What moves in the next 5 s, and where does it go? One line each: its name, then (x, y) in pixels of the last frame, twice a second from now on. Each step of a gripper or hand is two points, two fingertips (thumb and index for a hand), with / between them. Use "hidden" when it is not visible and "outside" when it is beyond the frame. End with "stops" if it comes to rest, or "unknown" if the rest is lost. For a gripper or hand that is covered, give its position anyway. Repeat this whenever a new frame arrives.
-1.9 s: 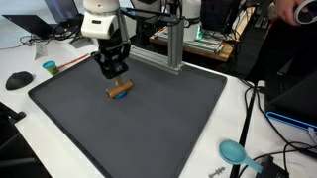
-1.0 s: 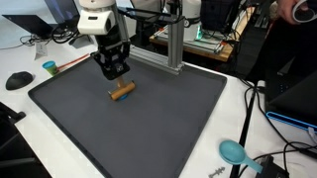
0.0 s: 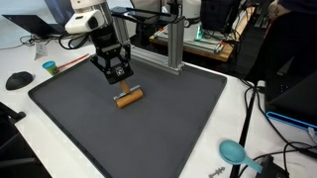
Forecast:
wooden hand roller: (128, 94) (119, 89) (110, 83) (113, 74) (122, 67) (120, 68) (119, 78) (118, 84) (118, 87) (118, 89) (118, 90)
gripper: (115, 78)/(126, 73) (104, 70)/(116, 67) (96, 61)/(109, 59) (100, 51)/(111, 51) (108, 40)/(117, 42) (108, 39)/(115, 43) (108, 52)/(114, 57) (104, 61)/(109, 65) (107, 64)/(111, 68) (107, 66)/(111, 71) (106, 68)/(110, 73)

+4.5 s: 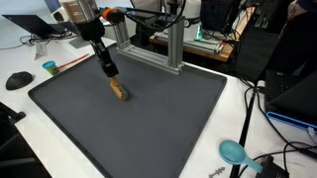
wooden hand roller: (118, 89) (118, 90) (118, 91) (118, 91) (119, 91) (119, 90) (120, 90) (121, 90) (122, 89) (123, 89) (125, 88)
operator's hand: outside outside outside (308, 1)/(304, 10) (306, 2)/(302, 13) (304, 3)/(300, 16) (301, 4)/(299, 18) stops
gripper: (106, 66)/(110, 71) (106, 68)/(110, 73) (107, 68)/(111, 73) (107, 68)/(112, 73) (107, 68)/(112, 74) (107, 69)/(112, 74) (107, 69)/(113, 74) (108, 69)/(114, 74) (109, 69)/(114, 73) stops

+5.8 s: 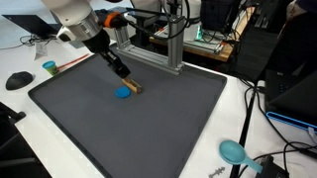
wooden hand roller: (131, 85) (126, 81) (116, 74) (120, 87) (124, 89) (125, 89) (124, 89) stops
operator's hand: outside outside outside outside (308, 0)/(308, 8) (304, 1)/(303, 12) (303, 2)/(301, 15) (303, 3)/(301, 16) (301, 4)/(300, 18) (299, 5)/(298, 19) (298, 6)/(296, 20)
gripper: (116, 67)/(122, 72) (111, 62)/(116, 66) (101, 50)/(106, 55) (107, 63)/(110, 69) (112, 67)/(115, 73) (111, 67)/(114, 73) (111, 68)/(114, 74) (110, 68)/(113, 74) stops

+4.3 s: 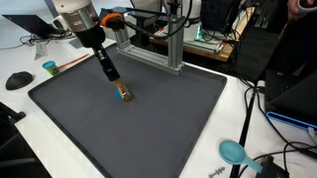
wooden hand roller: (123, 90) (122, 90) (121, 91) (121, 91) (119, 92) (117, 93) (106, 98) (93, 99) (92, 87) (111, 79) (120, 79)
gripper: (109, 68)/(112, 74) (109, 69)/(111, 75) (108, 69)/(111, 75) (107, 69)/(110, 75) (106, 70)/(109, 76) (105, 70)/(107, 76) (95, 75)/(98, 81) (85, 78)/(89, 83) (74, 57)/(83, 60) (101, 55)/(113, 55) (110, 59)/(121, 58)

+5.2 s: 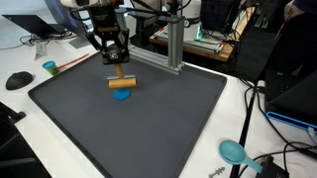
wooden hand roller: (121, 80) (122, 82) (122, 85) stops
operator's hand: outside outside outside (293, 2)/(292, 16) (292, 3)/(290, 18) (291, 3)/(289, 19) (290, 3)/(289, 19) stops
gripper: (110, 59)/(122, 58) (111, 66)/(122, 65) (111, 69)/(122, 67) stops

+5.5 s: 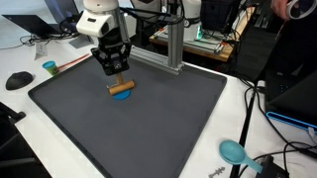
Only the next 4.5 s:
operator's hand: (289, 4)/(287, 20) (290, 4)/(289, 19) (293, 3)/(292, 19) (296, 3)/(296, 19) (302, 3)/(301, 18) (306, 3)/(304, 18) (309, 3)/(307, 18) stops

